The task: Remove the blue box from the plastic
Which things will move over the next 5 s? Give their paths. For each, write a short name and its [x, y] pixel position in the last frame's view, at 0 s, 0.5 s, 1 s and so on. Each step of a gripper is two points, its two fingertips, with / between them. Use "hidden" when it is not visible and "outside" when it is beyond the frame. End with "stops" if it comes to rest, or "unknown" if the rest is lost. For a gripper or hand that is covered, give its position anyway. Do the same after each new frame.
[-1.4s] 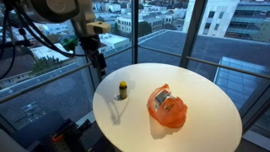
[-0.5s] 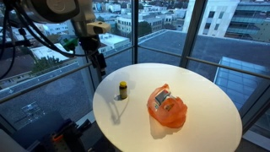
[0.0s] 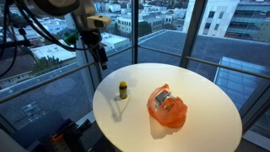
gripper: [105, 70]/[98, 63] [110, 63]/[103, 56] [121, 63]/[114, 55] [131, 66]/[125, 58] [138, 68]/[132, 60] [138, 68]/[133, 60] [146, 71]/[140, 62] [156, 81]/[151, 71] [164, 89]/[159, 78] [166, 91]/[161, 80] [167, 97]/[162, 86]

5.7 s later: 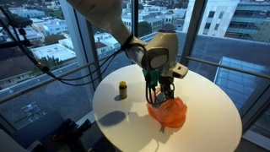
small blue box: [163, 98] [162, 98] [162, 98] [163, 99] [164, 95] [164, 89] [157, 84] [150, 79] [143, 83] [138, 89] [137, 92]
gripper: [168, 103]/[163, 92] [165, 103]/[160, 92] [165, 103]/[159, 93] [164, 104]/[160, 96] [164, 98]/[161, 94] [162, 91]/[159, 86] [155, 86]/[152, 82] [148, 81]/[145, 77] [140, 84]/[137, 80] [136, 92]/[133, 88] [135, 94]/[133, 90]

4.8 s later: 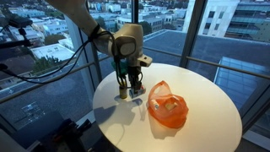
gripper: [136, 94]/[133, 90] [135, 95]/[133, 90] [134, 94]/[132, 90] [136, 92]/[133, 88] [137, 93]/[134, 89] [138, 94]/[134, 88] [140, 93]/[135, 85] [141, 91]/[136, 82] [140, 89]/[133, 81] [138, 86]/[130, 77] [134, 77]/[126, 68]

